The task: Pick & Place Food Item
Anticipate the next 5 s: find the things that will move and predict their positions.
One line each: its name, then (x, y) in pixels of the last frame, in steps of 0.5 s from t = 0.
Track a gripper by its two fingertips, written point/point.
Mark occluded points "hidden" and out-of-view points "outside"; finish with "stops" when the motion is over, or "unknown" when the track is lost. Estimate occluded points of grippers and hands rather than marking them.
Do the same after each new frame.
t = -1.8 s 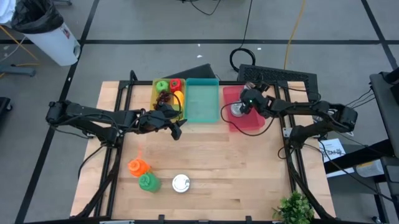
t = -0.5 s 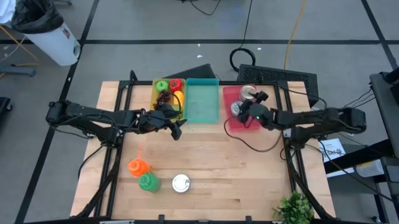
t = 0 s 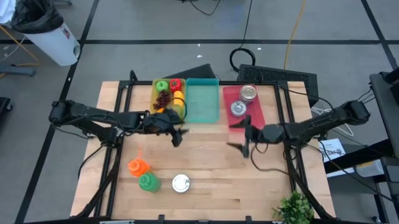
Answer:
small tin can: (181, 183) (181, 183) (189, 172) (194, 157) (193, 157) (189, 154) (185, 146) (185, 142) (191, 142) (201, 143) (207, 144)
robot's left gripper: (185, 123)/(189, 131) (184, 178)/(182, 187) (188, 174)/(188, 183) (200, 149)/(202, 158) (183, 145)/(187, 152) (176, 144)/(181, 150) (169, 142)/(176, 148) (174, 141)/(178, 149) (182, 139)/(185, 148) (193, 139)/(195, 148) (201, 142)/(202, 151)
robot's right gripper: (226, 141)/(228, 126) (228, 153)/(227, 137) (227, 153)/(227, 136) (228, 153)/(227, 137) (228, 153)/(227, 137) (228, 153)/(227, 137) (228, 153)/(227, 137) (227, 153)/(227, 137) (227, 154)/(227, 138) (226, 155)/(226, 139) (217, 151)/(218, 137)

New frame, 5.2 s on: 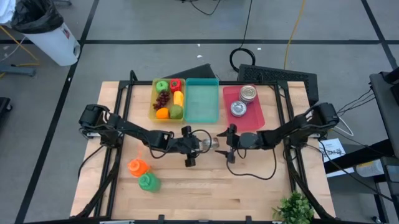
small tin can: (210, 144) (213, 145) (217, 139) (223, 127) (230, 117) (236, 108) (236, 107) (237, 106) stops
robot's right gripper: (214, 150)/(216, 136) (214, 148)/(214, 135) (217, 146)/(216, 140) (230, 110)/(234, 106) (239, 107)/(243, 104) (236, 106)/(240, 104) (234, 109)/(240, 104) (233, 111)/(241, 103) (242, 108)/(250, 102) (240, 110)/(247, 103) (237, 117)/(241, 109)

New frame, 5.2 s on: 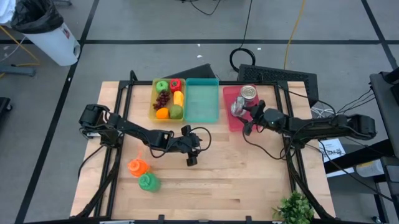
robot's right gripper: (236, 116)/(241, 108) (239, 111)/(245, 104) (236, 110)/(244, 104) (236, 108)/(245, 102) (237, 107)/(241, 104) (235, 108)/(239, 106) (239, 109)/(242, 108) (237, 110)/(244, 107) (234, 109)/(241, 104) (238, 103)/(247, 97) (245, 102)/(254, 97)

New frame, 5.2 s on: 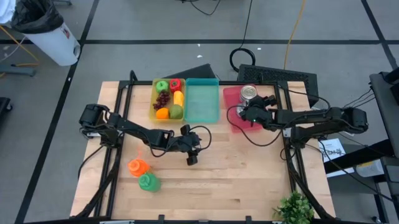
small tin can: (246, 108) (253, 108) (252, 111) (251, 110) (249, 110) (250, 110) (252, 108) stops
small tin can: (244, 111) (252, 113) stops
robot's left gripper: (202, 140)/(204, 149) (201, 140)/(203, 149) (201, 140)/(203, 149) (201, 140)/(203, 149) (201, 140)/(203, 149) (201, 140)/(203, 149) (201, 140)/(203, 149) (201, 140)/(203, 149) (201, 140)/(203, 149) (196, 139)/(198, 148) (164, 146)/(167, 154)
robot's right gripper: (247, 102)/(257, 97) (256, 101)/(266, 97) (247, 109)/(256, 105) (250, 110)/(259, 107) (245, 115)/(249, 114) (245, 117)/(249, 116) (241, 118)/(250, 113) (255, 109)/(267, 104) (256, 110)/(268, 105) (248, 115)/(259, 108) (245, 123)/(253, 114)

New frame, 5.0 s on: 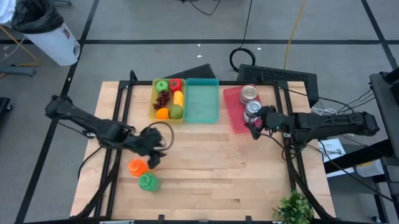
orange bottle: (139, 167) (139, 167) (139, 167) (142, 170) (149, 178) (154, 183) (155, 183) (157, 181) (167, 176) (172, 172) (172, 172)
green bottle: (150, 182) (150, 182) (150, 182) (152, 185) (159, 193) (163, 198) (163, 198) (163, 198) (166, 197) (168, 197) (170, 196)
robot's left gripper: (164, 146)/(167, 154) (151, 137)/(154, 145) (121, 147)/(128, 152) (120, 164)/(127, 170) (131, 165)/(137, 172) (131, 158)/(136, 166) (130, 188)/(133, 197) (143, 186)/(146, 194) (155, 169)/(159, 177) (161, 154)/(167, 161) (162, 147)/(167, 155)
robot's right gripper: (245, 123)/(253, 114) (244, 124)/(252, 115) (244, 124)/(252, 115) (244, 125)/(252, 116) (241, 124)/(249, 115) (234, 146)/(232, 132) stops

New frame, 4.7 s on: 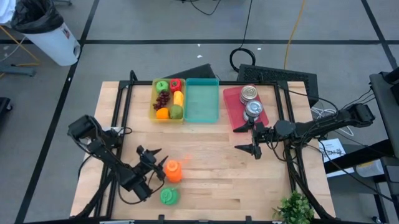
orange bottle: (173, 170) (171, 173) (171, 173) (171, 173) (172, 173) (172, 171) (173, 169) (173, 170) (172, 170) (186, 144) (190, 99)
robot's left gripper: (162, 149)/(168, 156) (159, 148)/(164, 156) (157, 158)/(159, 167) (158, 158)/(163, 170) (159, 163)/(161, 178) (165, 164)/(165, 178) (170, 158)/(172, 173) (175, 162)/(176, 176) (175, 163)/(175, 173) (184, 142)/(186, 152) (186, 91)/(191, 99)

